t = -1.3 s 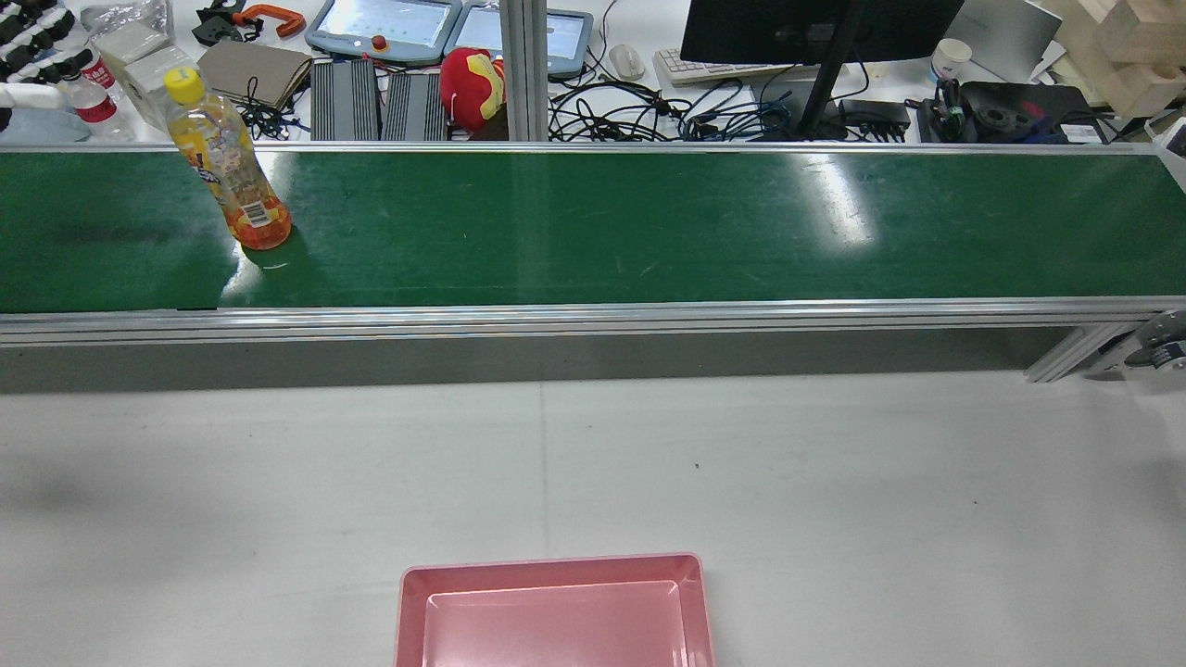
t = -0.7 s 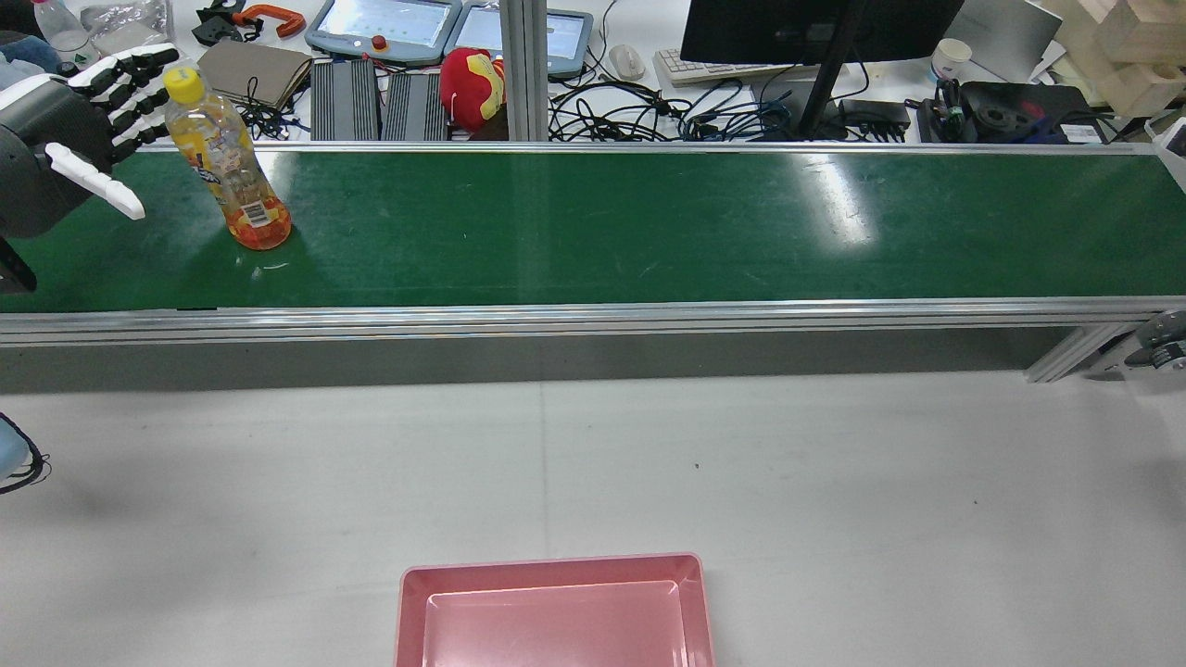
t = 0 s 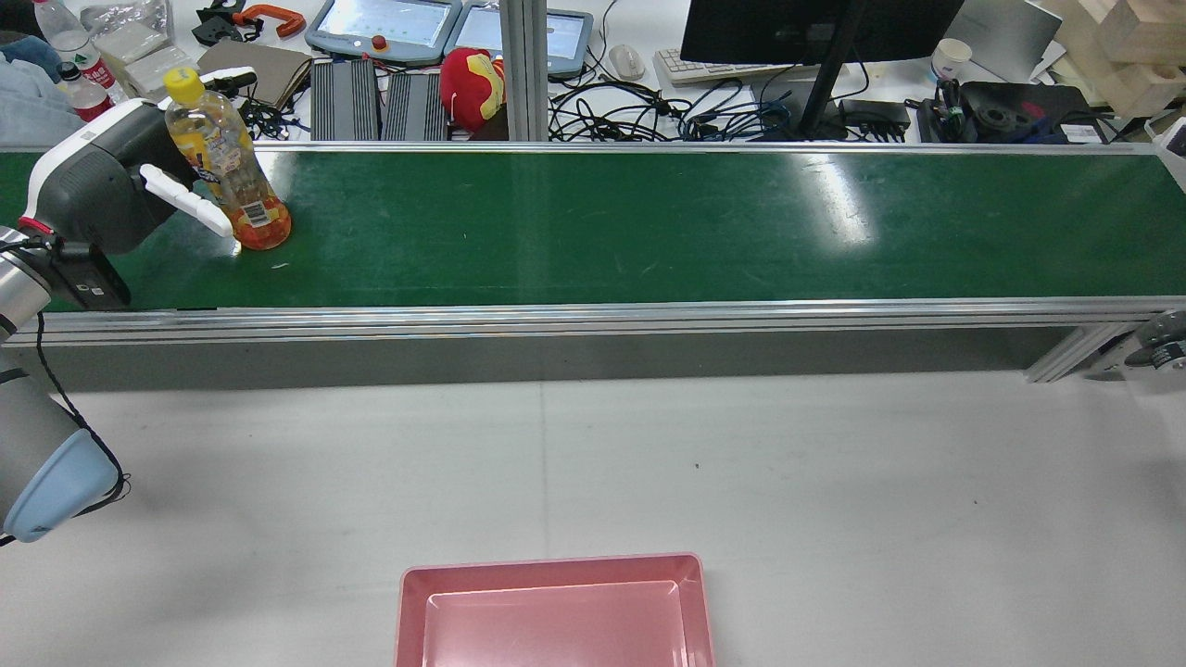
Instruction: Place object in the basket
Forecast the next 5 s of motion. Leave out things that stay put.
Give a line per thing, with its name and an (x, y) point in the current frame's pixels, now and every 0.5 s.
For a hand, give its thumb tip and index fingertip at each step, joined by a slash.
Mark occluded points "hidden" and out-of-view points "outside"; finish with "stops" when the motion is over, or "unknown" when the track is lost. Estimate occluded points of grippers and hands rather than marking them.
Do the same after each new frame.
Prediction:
orange drink bottle with yellow cap: (228, 163) (240, 159) (227, 152) (321, 233) (407, 386) (493, 539) (529, 591) (537, 586) (539, 612) (540, 640) (541, 661)
five-fingered robot hand: (230, 233)/(254, 76) (292, 135)/(269, 65) (269, 130)/(266, 95) (362, 221)/(374, 186) (454, 388)/(471, 348) (546, 554)/(569, 510) (582, 609)/(618, 536) (585, 599)/(640, 484) (557, 621)/(632, 464) (527, 646)/(623, 447) (504, 665)/(615, 434)

